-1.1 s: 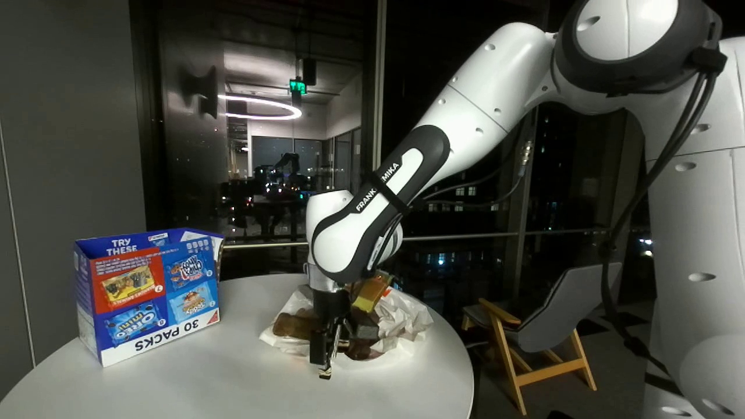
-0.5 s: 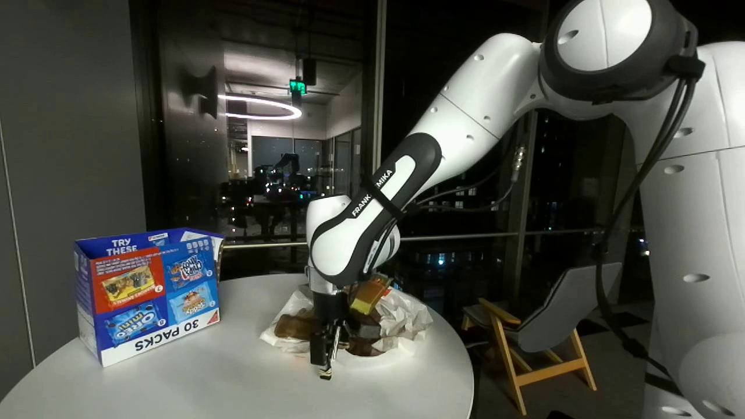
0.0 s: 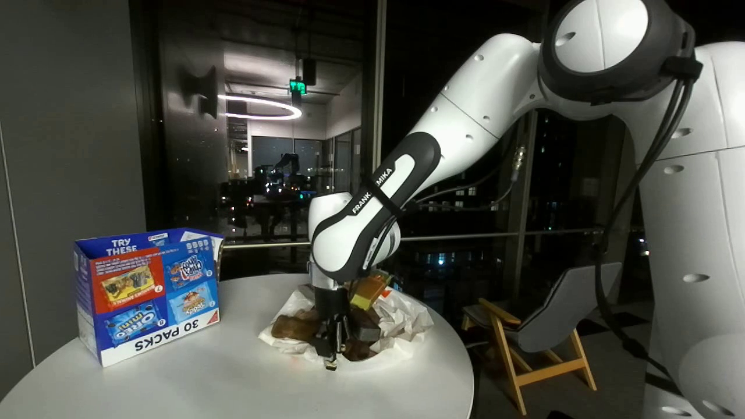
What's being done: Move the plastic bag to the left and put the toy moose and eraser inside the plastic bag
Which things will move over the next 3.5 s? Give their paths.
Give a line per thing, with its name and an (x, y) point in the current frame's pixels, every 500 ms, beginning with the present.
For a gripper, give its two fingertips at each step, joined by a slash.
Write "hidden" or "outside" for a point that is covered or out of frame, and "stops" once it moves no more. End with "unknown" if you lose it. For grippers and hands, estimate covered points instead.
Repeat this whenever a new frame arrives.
white and red plastic bag: (347, 327) (345, 330) (325, 337) (321, 327) stops
brown toy moose: (326, 331) (323, 333) (302, 337) (297, 313) (297, 304) (298, 297) stops
gripper: (339, 357)/(332, 367) (333, 365)/(330, 368) (310, 373)/(308, 374) (306, 327)/(305, 328) (308, 284)/(308, 285) (315, 300)/(314, 301) (311, 276)/(310, 278) (320, 288)/(319, 290)

